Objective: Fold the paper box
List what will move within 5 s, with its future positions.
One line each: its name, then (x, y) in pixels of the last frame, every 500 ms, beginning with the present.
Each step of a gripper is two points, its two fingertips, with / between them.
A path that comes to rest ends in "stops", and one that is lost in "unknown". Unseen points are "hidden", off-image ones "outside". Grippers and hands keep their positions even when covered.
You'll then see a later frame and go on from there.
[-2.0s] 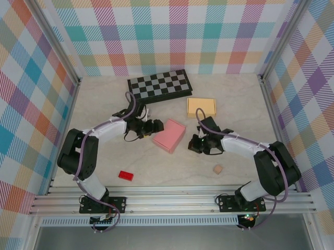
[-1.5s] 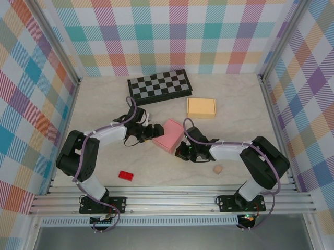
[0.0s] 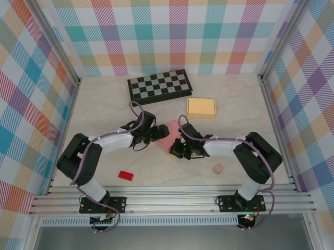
pink paper box: (171, 136) (170, 133) (170, 134) (171, 134) (171, 134) (170, 126) (169, 115) (167, 114) stops
robot's left gripper: (156, 138)/(168, 133) (155, 139)/(167, 135) (145, 132)/(158, 126) (151, 145)/(162, 137) (156, 146)/(166, 138) (158, 143)/(167, 135) (155, 117)/(164, 110) (152, 112)/(163, 108) (145, 111)/(157, 107) (125, 105)/(142, 100) (103, 120)/(121, 116)
robot's right gripper: (169, 153)/(170, 153) (174, 149)/(174, 149) (183, 137)/(191, 138) (179, 119)/(189, 116) (175, 124)/(183, 121) (175, 126)/(181, 124) (177, 115)/(183, 116) (174, 110)/(180, 112) (175, 110)/(183, 112) (191, 107)/(204, 108) (219, 132)/(239, 132)

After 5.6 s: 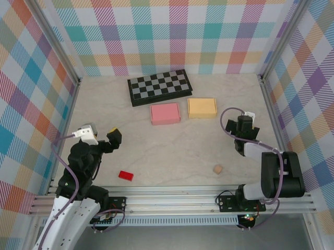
robot's left gripper: (97, 131)/(116, 128) (102, 132)/(121, 128) (97, 134)/(116, 130) (97, 132)/(116, 128) (105, 129)/(122, 126) (104, 123)/(122, 121) stops
robot's right gripper: (233, 123)/(250, 128) (220, 124)/(237, 124) (220, 119)/(236, 118) stops

